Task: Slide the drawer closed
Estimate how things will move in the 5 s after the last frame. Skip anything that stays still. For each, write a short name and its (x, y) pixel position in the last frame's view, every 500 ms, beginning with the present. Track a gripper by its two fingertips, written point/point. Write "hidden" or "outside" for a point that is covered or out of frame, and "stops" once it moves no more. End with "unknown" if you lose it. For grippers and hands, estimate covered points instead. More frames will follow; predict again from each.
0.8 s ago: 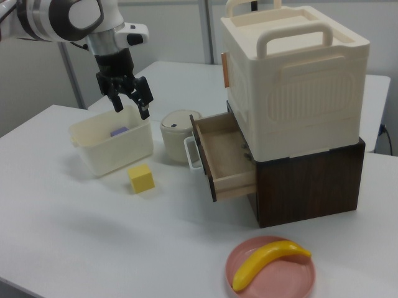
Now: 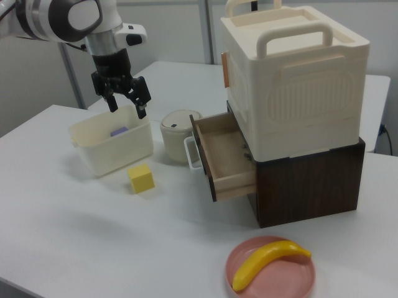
wooden drawer with white handle: (243, 152) (243, 152) (243, 152) (243, 152) (243, 152) (243, 152) (244, 152) (253, 150) (270, 146) (284, 143) (284, 143)
black robot gripper: (114, 110)/(142, 117) (118, 123)/(136, 127) (122, 135)/(130, 138) (135, 148)/(138, 150) (157, 161)/(160, 163) (170, 161)/(173, 164) (178, 154)/(180, 156) (190, 149)/(192, 152) (207, 149)/(209, 152) (215, 150)/(217, 152) (188, 147)/(191, 149)

